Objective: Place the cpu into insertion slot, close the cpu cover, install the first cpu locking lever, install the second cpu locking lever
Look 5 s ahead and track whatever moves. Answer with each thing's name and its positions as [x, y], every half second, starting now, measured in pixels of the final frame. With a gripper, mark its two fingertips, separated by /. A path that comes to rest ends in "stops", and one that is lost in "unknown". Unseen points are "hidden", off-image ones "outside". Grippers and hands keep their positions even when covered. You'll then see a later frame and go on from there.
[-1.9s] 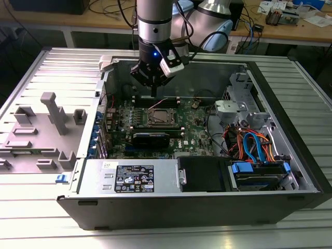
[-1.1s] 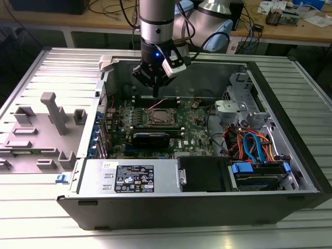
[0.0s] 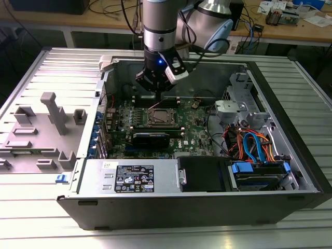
gripper: [158, 100]/[158, 100] [158, 101]/[158, 101] [159, 101]/[159, 101] [160, 101]/[159, 101] [162, 103]/[161, 103] [163, 104]/[163, 104] [165, 105]/[165, 105] [166, 106]/[166, 106] stops

